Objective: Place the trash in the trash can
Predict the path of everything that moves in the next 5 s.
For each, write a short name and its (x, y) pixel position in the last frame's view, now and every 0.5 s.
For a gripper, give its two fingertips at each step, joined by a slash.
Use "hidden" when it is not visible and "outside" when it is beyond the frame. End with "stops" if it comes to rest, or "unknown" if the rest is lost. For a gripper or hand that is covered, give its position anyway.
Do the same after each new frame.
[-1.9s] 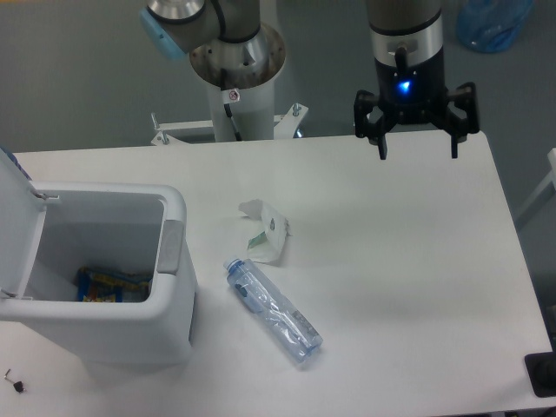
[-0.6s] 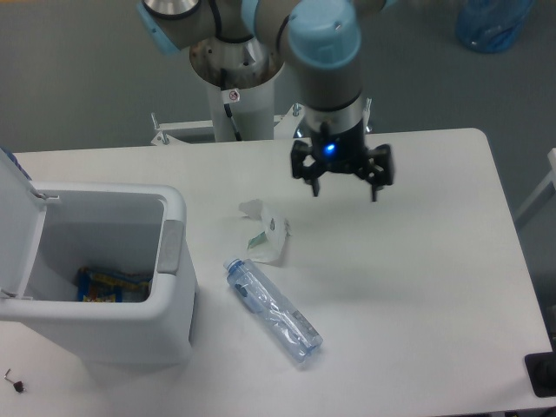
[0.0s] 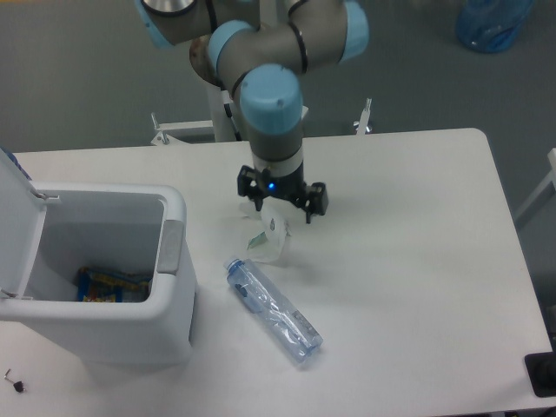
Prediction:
crumpled white plastic wrapper: (267, 231) (267, 231) (269, 233) (276, 232) (306, 228) (315, 233) (304, 226) (215, 215) (130, 226) (117, 247) (122, 270)
gripper: (308, 218)/(263, 207) (294, 230)/(250, 218) (284, 230)/(261, 224) (275, 230)/(275, 229) (302, 217)/(302, 217) (322, 207)/(322, 207) (316, 199)/(316, 199) (228, 162)/(228, 162) (130, 177)/(130, 177) (89, 229)/(85, 227) (138, 235)/(68, 211)

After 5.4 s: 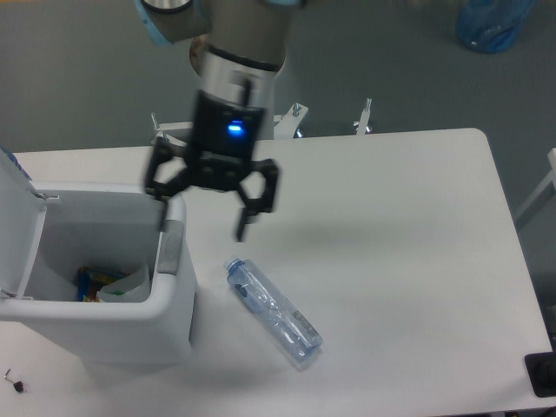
gripper: (244, 236)/(175, 228) (339, 255)/(284, 268) (350, 283)/(303, 302) (344, 305)/(299, 325) (332, 328)/(289, 348) (332, 335)/(290, 356) (332, 337)/(291, 359) (327, 339)/(287, 360) (323, 340)/(290, 358) (322, 340)/(294, 355) (322, 340)/(294, 355)

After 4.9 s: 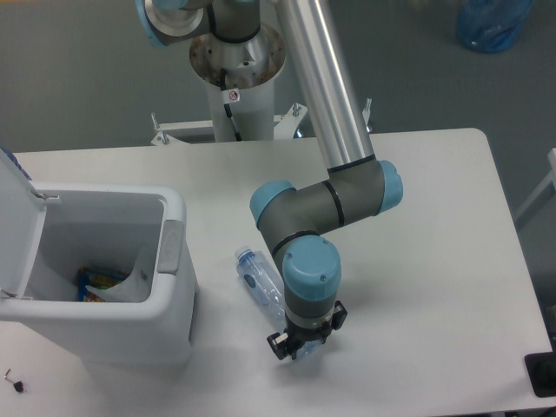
clear plastic bottle: (277, 303) (278, 302) (294, 304) (331, 295) (314, 253) (259, 233) (203, 212) (165, 210) (149, 222) (142, 231) (133, 242)
gripper: (322, 340)/(294, 355) (323, 340)/(297, 354) (336, 344)/(308, 359) (393, 330)/(359, 347) (370, 276)/(323, 285) (300, 235)/(248, 240) (227, 230)/(171, 230) (194, 241)/(138, 238) (176, 260)/(120, 256) (177, 267)/(120, 264) (170, 274)/(114, 273)

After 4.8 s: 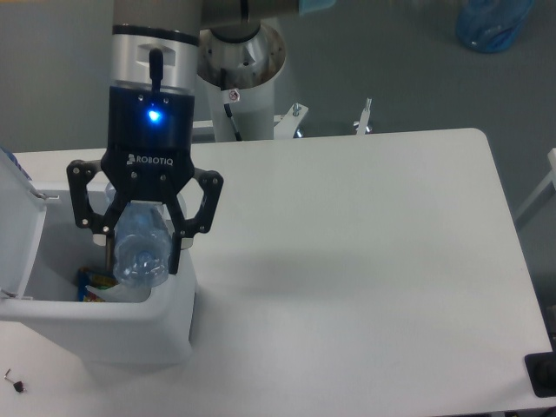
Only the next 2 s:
clear plastic bottle: (139, 235) (122, 255) (118, 274) (111, 275) (103, 268)
gripper: (176, 267)/(119, 266) (155, 290)/(100, 288) (146, 309)/(92, 308) (155, 317)/(84, 313) (201, 298)/(121, 295)

